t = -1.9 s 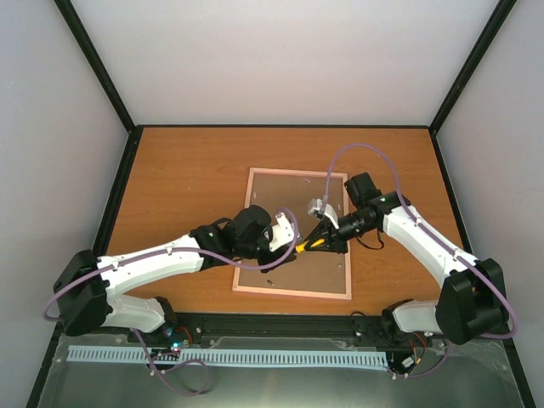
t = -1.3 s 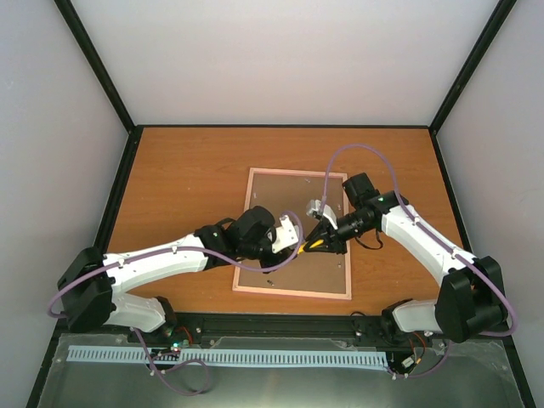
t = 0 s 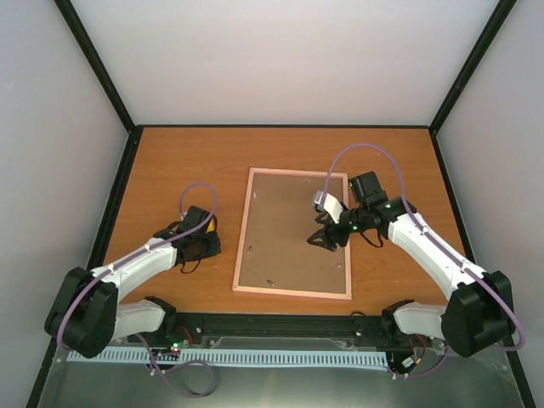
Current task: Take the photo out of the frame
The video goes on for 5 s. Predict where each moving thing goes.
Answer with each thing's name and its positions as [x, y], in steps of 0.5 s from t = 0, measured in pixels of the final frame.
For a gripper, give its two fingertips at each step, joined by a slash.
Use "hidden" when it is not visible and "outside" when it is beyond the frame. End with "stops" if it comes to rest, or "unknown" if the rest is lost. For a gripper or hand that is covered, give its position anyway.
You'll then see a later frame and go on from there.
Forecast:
yellow-handled screwdriver: [211, 237] [227, 239] [236, 239] [236, 239] [229, 239] [209, 240] [200, 244] stops
robot's left gripper: [211, 247]/[214, 246] [203, 249]/[210, 246] [208, 236]/[222, 233] [226, 226]/[237, 225] [230, 233]/[238, 232] [208, 236]/[212, 235] [193, 239]/[198, 238] [192, 240]/[200, 238] [199, 214]/[215, 211] [194, 198]/[225, 200] [172, 205]/[204, 199]
robot's right gripper: [308, 241]/[316, 222] [307, 243]/[315, 224] [307, 244]/[314, 225] [307, 244]/[314, 226] [307, 245]/[314, 227] [307, 246]/[314, 227] [307, 246]/[314, 228] [307, 246]/[314, 228] [308, 249]/[314, 231] [309, 293]/[307, 272] [317, 301]/[315, 283]

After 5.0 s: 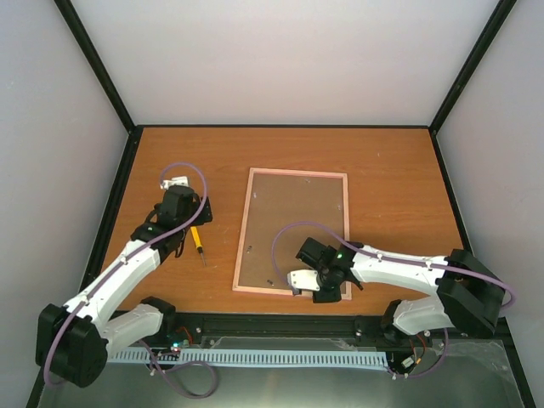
pink picture frame: [294, 233] [292, 222] [296, 216] [300, 215] [307, 216] [309, 214] [308, 216] [306, 214] [303, 210] [308, 206] [313, 203]
brown backing board: [294, 233] [292, 222] [296, 216] [300, 214] [307, 215] [309, 213] [308, 214] [306, 212] [303, 208] [308, 205] [313, 201]
robot's left gripper: [171, 205]/[204, 200] [183, 197]/[215, 198] [196, 198]/[223, 203] [222, 205]/[243, 216] [259, 229]/[273, 254] [277, 249]/[285, 276] [275, 242]/[280, 262] [276, 248]/[276, 256] [283, 226]/[284, 234] [296, 219]/[298, 227] [305, 220]/[306, 229]
robot's right gripper: [317, 300]/[315, 283] [314, 285]/[314, 275] [323, 276]/[324, 265] [325, 273]/[326, 269] [331, 271]/[331, 267] [334, 262]/[334, 257] [334, 263]/[335, 259] [333, 261]/[333, 256] [339, 250]/[341, 221] [356, 239]/[357, 210] [353, 225]/[353, 204]

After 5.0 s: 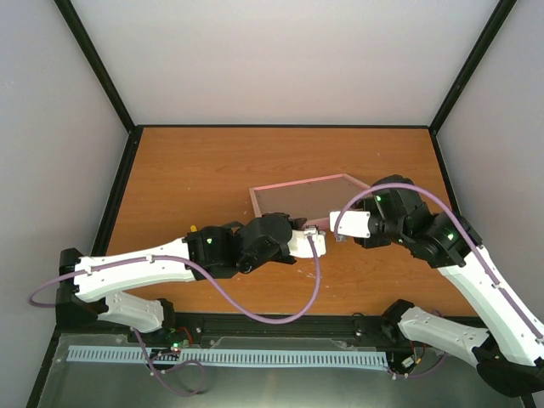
pink picture frame: [313, 203] [321, 212] [329, 221] [330, 235] [330, 233] [337, 217] [326, 196] [325, 203] [325, 215] [325, 234] [335, 224]
sunset photo: hidden hidden hidden hidden hidden hidden [320, 202] [324, 206] [329, 214] [335, 230] [345, 222]
white mat border: hidden hidden hidden hidden hidden hidden [321, 200] [324, 205] [329, 214] [336, 231] [346, 223]
brown backing board: [313, 201] [321, 209] [329, 219] [330, 231] [329, 230] [335, 218] hidden hidden hidden [332, 231] [339, 221]
robot's left gripper: [305, 221]/[306, 229] [283, 208]/[294, 239] [276, 229]/[284, 255] [285, 237]/[288, 251] [286, 241]/[288, 249] [281, 217]/[284, 225] [272, 201]/[276, 208] [274, 200]/[276, 206] [276, 182]/[277, 184] [278, 202]/[280, 199] [286, 199]/[288, 196]
robot's right gripper: [352, 224]/[352, 205] [363, 222]/[362, 214] [370, 236]/[370, 227] [375, 248]/[375, 240] [374, 248]/[373, 239] [370, 226]/[384, 189] [368, 201]/[392, 164] [365, 202]/[389, 165] [337, 217]/[353, 186] [326, 237]/[340, 211] [333, 230]/[349, 208]

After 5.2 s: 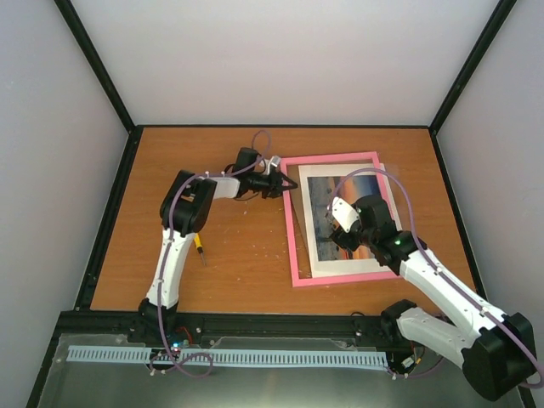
yellow-handled screwdriver: [199, 246] [199, 246] [199, 246] [199, 246] [199, 246] [199, 246] [199, 246] [199, 246] [199, 246] [196, 246] [185, 248]
pink picture frame: [338, 218] [338, 214] [338, 214] [338, 214] [338, 214] [332, 211] [305, 203] [279, 195] [258, 187] [248, 188] [232, 193]
robot's left gripper: [293, 190]/[297, 186] [272, 169]/[284, 165] [275, 197]/[291, 196] [283, 214]/[296, 215] [285, 216]/[293, 217] [284, 211]/[290, 211] [276, 205]/[282, 205] [231, 197]/[237, 196] [205, 188]/[211, 187] [197, 195]/[203, 194] [182, 204]/[187, 202]
robot's right gripper: [331, 229]/[348, 209] [332, 216]/[351, 197] [340, 207]/[362, 192] [348, 203]/[372, 190] [350, 204]/[373, 191] [350, 205]/[373, 191] [349, 205]/[372, 192] [349, 205]/[372, 192] [348, 206]/[372, 192] [348, 207]/[371, 194] [347, 210]/[369, 196]

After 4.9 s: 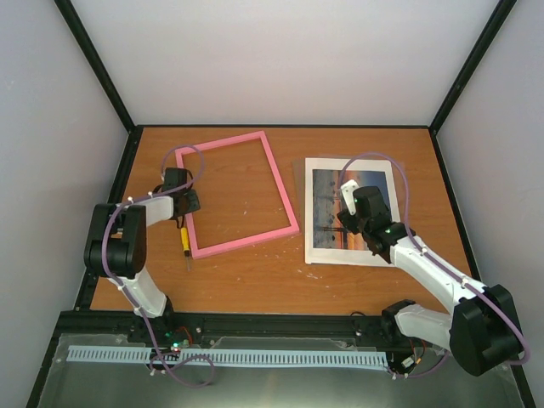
pink picture frame: [235, 193] [223, 193] stops
white mat border: [353, 212] [353, 212] [353, 212] [353, 212] [353, 212] [353, 212] [353, 212] [353, 212] [355, 212] [362, 213] [374, 214]
robot's left gripper: [183, 204]/[189, 202] [176, 207]/[181, 205] [166, 210]/[177, 204] [166, 171]/[192, 161] [242, 178]/[265, 186] [233, 188]/[263, 189] [285, 201]/[301, 203] [311, 198]/[327, 200] [310, 208]/[327, 209] [318, 214]/[334, 215] [334, 221]/[348, 222]
robot's right gripper: [346, 210]/[369, 196] [346, 210]/[369, 196] [346, 210]/[369, 196] [346, 208]/[371, 191] [354, 212]/[380, 195] [371, 213]/[400, 200] [373, 223]/[394, 213] [376, 224]/[395, 215] stops

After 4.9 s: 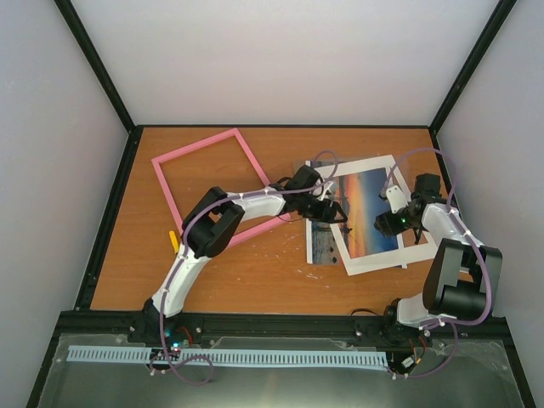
white mat border: [373, 214] [377, 214] [377, 214] [377, 214] [382, 214] [392, 215] stops
robot's left gripper: [333, 220]/[347, 222] [326, 216]/[340, 221] [296, 237]/[311, 242] [297, 234]/[312, 239] [296, 235]/[312, 240] [298, 230]/[315, 233] [302, 234]/[316, 235] [303, 249]/[316, 249] [307, 251]/[318, 250] [307, 258]/[318, 256] [314, 259]/[323, 255]
robot's right gripper: [375, 226]/[394, 218] [371, 222]/[386, 215] [338, 224]/[346, 218] [327, 209]/[332, 207] [328, 207]/[332, 205] [342, 206]/[348, 204] [346, 225]/[353, 220] [349, 238]/[356, 234] stops

